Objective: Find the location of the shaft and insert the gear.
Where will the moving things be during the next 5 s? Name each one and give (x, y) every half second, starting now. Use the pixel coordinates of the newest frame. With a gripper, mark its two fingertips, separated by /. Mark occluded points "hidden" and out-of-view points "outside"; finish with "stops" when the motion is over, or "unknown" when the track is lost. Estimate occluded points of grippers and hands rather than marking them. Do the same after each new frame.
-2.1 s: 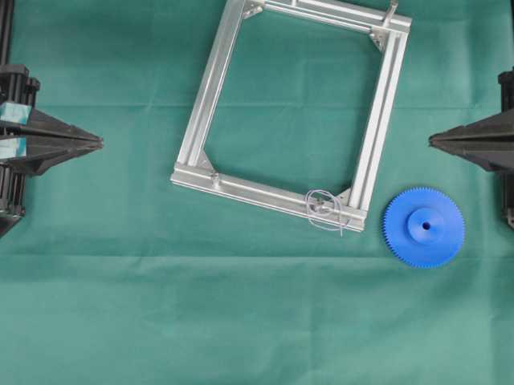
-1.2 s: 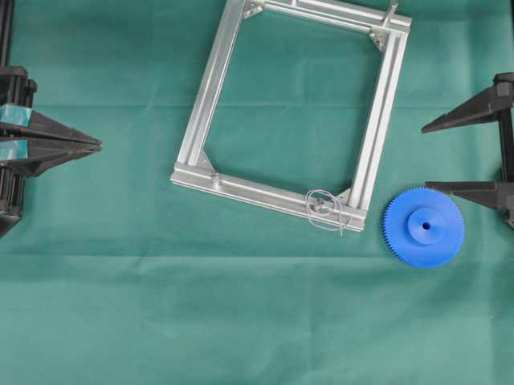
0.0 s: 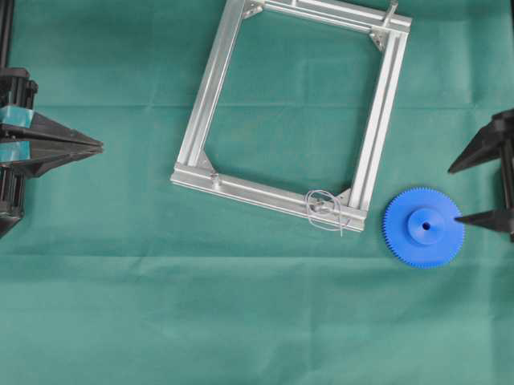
blue plastic gear: (423, 227) (423, 227) (423, 227) (423, 227) (423, 227) (423, 227) (423, 227) (423, 227) (425, 226) (431, 223) (433, 217)
robot's right gripper: (460, 228)/(456, 172) (449, 243)/(450, 192) (441, 251)/(444, 201) (433, 253)/(437, 204) (431, 254)/(435, 205) (429, 255)/(433, 207) (425, 254)/(431, 207) (428, 251)/(437, 205) (430, 247)/(437, 209) (431, 245)/(438, 207) (433, 239)/(440, 198)

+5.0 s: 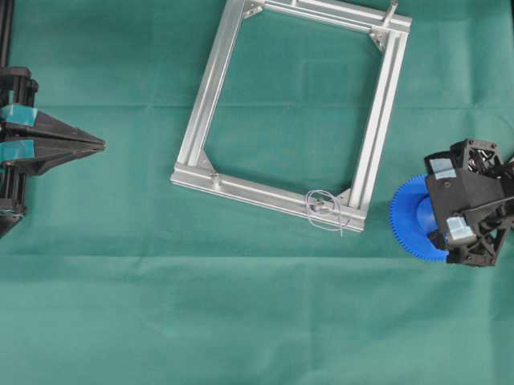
blue plastic gear: (433, 217) (431, 214) (409, 215) (378, 214) (360, 201) (345, 196) (334, 197) (331, 204) (331, 217) (323, 213) (322, 200)
robot's right gripper: (433, 239)/(440, 198) (433, 235)/(441, 192) (410, 239)/(418, 195) (367, 235)/(376, 191) (340, 220)/(353, 177) (333, 217)/(345, 176) (326, 218)/(336, 177) (325, 220)/(336, 179) (327, 241)/(336, 198) (313, 240)/(320, 198) (318, 217)/(327, 175)

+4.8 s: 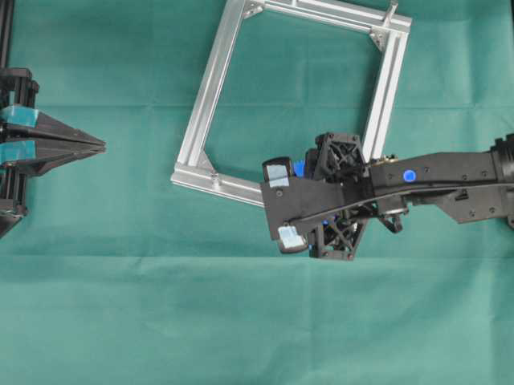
blue plastic gear: (319, 204) (326, 195) (325, 199) (324, 203) (324, 207) (322, 201) stops
robot's right gripper: (311, 224)/(320, 182) (329, 216)/(339, 174) (326, 221)/(335, 179) (327, 241)/(336, 198) (324, 228)/(332, 186) (322, 219)/(331, 177) (322, 219)/(330, 177) (325, 218)/(334, 176) stops

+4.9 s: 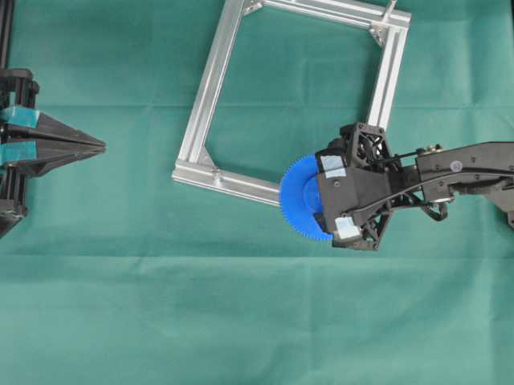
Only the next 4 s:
robot's right gripper: (324, 214)/(333, 173) (324, 215)/(334, 175) (322, 218)/(331, 178) (320, 220)/(329, 181) (320, 220)/(330, 181) (317, 219)/(329, 170) (328, 207)/(340, 155) (333, 207)/(345, 155) (363, 204)/(374, 152)

